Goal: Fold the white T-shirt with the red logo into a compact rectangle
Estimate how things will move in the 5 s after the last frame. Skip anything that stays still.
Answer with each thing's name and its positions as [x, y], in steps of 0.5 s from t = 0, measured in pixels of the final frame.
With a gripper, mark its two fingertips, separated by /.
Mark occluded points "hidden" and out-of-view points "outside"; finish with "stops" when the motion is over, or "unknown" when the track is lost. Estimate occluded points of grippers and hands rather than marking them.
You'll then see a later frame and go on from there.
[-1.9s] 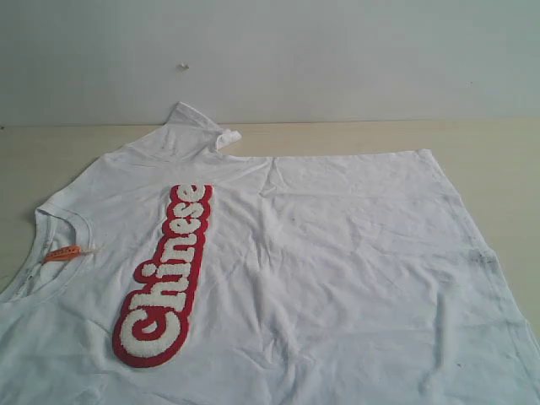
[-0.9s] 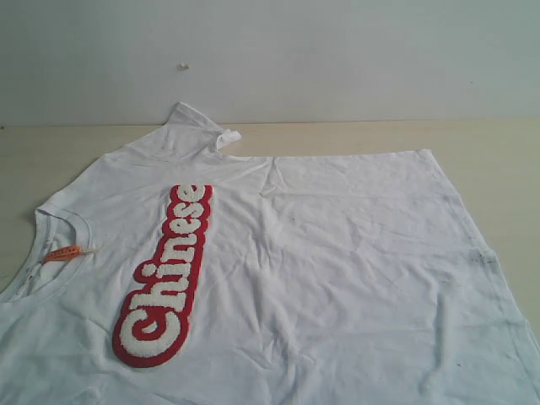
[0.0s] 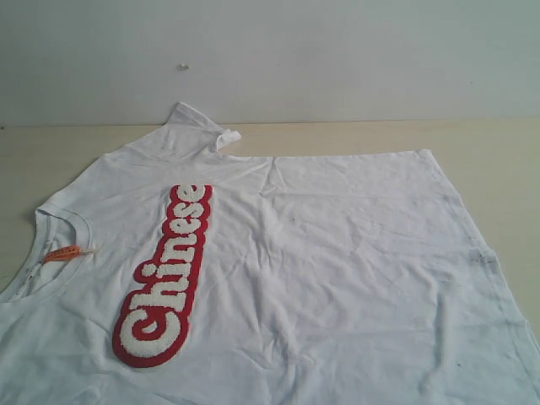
robot's left gripper: outside outside outside outside outside outside [1, 98]/[2, 99] [59, 178]/[59, 178] [78, 231]/[78, 232] [55, 235]/[55, 235] [48, 251]/[48, 252]
robot's right gripper: outside outside outside outside outside outside [524, 102]/[524, 102] [464, 186]/[464, 186] [453, 252]/[453, 252] [428, 253]/[428, 253] [399, 245]/[399, 245]

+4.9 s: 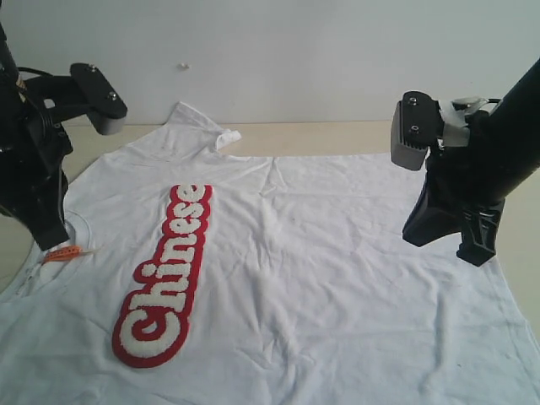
robot's left gripper: [55, 231]/[55, 232] [49, 232]/[49, 233] [68, 231]/[68, 231] [94, 214]/[94, 222] [98, 193]/[99, 250] [95, 199]/[96, 262] [82, 204]/[75, 270] [59, 216]/[29, 283] [80, 226]/[55, 288] [82, 229]/[57, 290] [70, 266]/[66, 274]
robot's right gripper: [405, 246]/[405, 245] [404, 231]/[404, 231] [400, 222]/[400, 221] [396, 220]/[396, 220] [396, 221]/[396, 221] [394, 247]/[394, 191] [412, 251]/[401, 186] [472, 275]/[448, 216] [443, 271]/[435, 215] [445, 279]/[437, 225] [448, 261]/[445, 239]

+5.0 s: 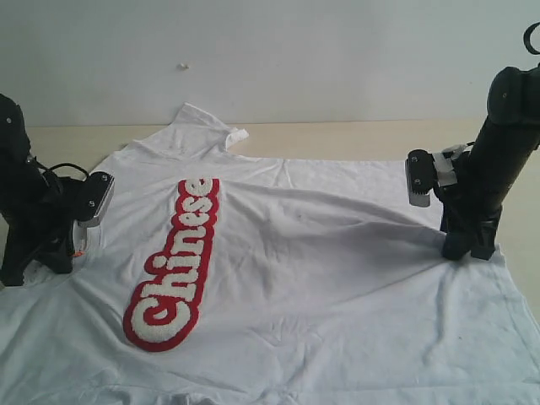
white T-shirt with red logo: [263, 282] [257, 275] [246, 257] [235, 208] [233, 163] [237, 166] [240, 196] [243, 227] [240, 245] [240, 251] [240, 252]
robot's left gripper: [70, 266]/[66, 274] [68, 262]/[67, 264] [35, 204]/[35, 206] [5, 119]/[5, 121] outside outside outside outside outside [47, 158]/[47, 160] [62, 188]/[62, 190]
robot's right gripper: [448, 261]/[445, 239] [448, 249]/[448, 248] [459, 211]/[458, 209] [485, 137]/[485, 135] [519, 85]/[519, 82] outside outside outside [526, 158]/[526, 155] [478, 195]/[479, 193] [447, 198]/[448, 197]

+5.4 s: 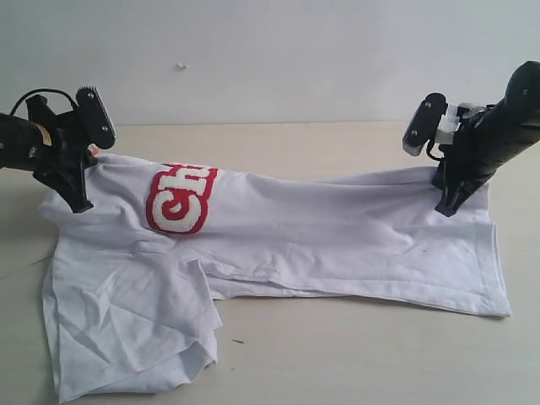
robot's left gripper: [91, 162]/[92, 164] [96, 169]/[97, 171] [92, 171]/[93, 172] [85, 174]/[86, 175] [85, 174]/[86, 175] [72, 159]/[101, 184] [7, 124]/[68, 153] outside [29, 299]/[30, 298] [43, 311]/[44, 310] [12, 348]/[63, 320]
robot's right gripper: [438, 185]/[441, 179] [425, 218]/[445, 177] [421, 184]/[447, 144] [419, 177]/[448, 138] [419, 185]/[448, 147] [420, 186]/[448, 148] [420, 192]/[448, 154] [402, 193]/[446, 176] [382, 202]/[382, 202] [370, 200]/[370, 200] [367, 198]/[368, 198]

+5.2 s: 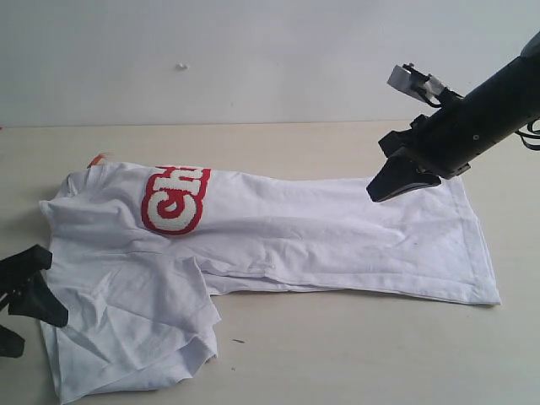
white T-shirt with red logo: [235, 253] [246, 243] [258, 233] [270, 223] [266, 224] [263, 224] [264, 224] [266, 224] [269, 224] [291, 225] [205, 232]
robot's left gripper: [24, 350]/[70, 321] [72, 373]/[111, 338] [130, 322]/[132, 319] [126, 173]/[126, 170] [116, 184]/[128, 142] [105, 148]/[108, 129] [21, 175]/[28, 167] outside/[33, 208] [64, 227]/[86, 199] [109, 242]/[111, 240] [11, 238]/[15, 235]

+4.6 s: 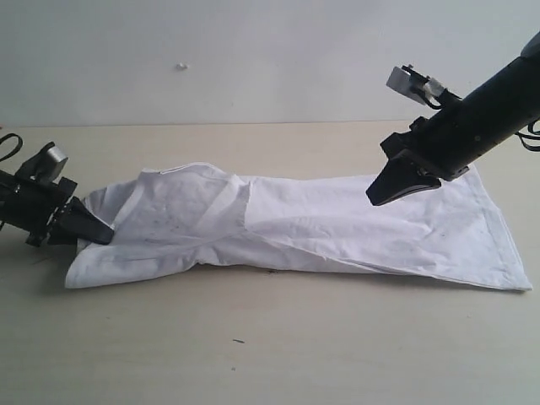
white T-shirt with red logo: [297, 225] [181, 234] [205, 237] [228, 241] [251, 245] [254, 243] [256, 243] [257, 241] stops
robot's left gripper: [111, 244]/[113, 241] outside [9, 117]/[13, 113] [270, 165]/[276, 163] [285, 256]/[336, 239] [226, 193]/[263, 173] [173, 297]/[178, 297] [151, 303]/[155, 303] [123, 217]/[139, 213] [76, 166]/[76, 166] outside
robot's right gripper: [366, 202]/[366, 202] [373, 205]/[373, 205] [361, 210]/[361, 210] [360, 187]/[361, 187] [362, 179]/[362, 179] [342, 173]/[342, 173] [292, 242]/[292, 242] [312, 200]/[312, 199] [349, 155]/[349, 155] [368, 75]/[369, 75] [470, 24]/[470, 24]

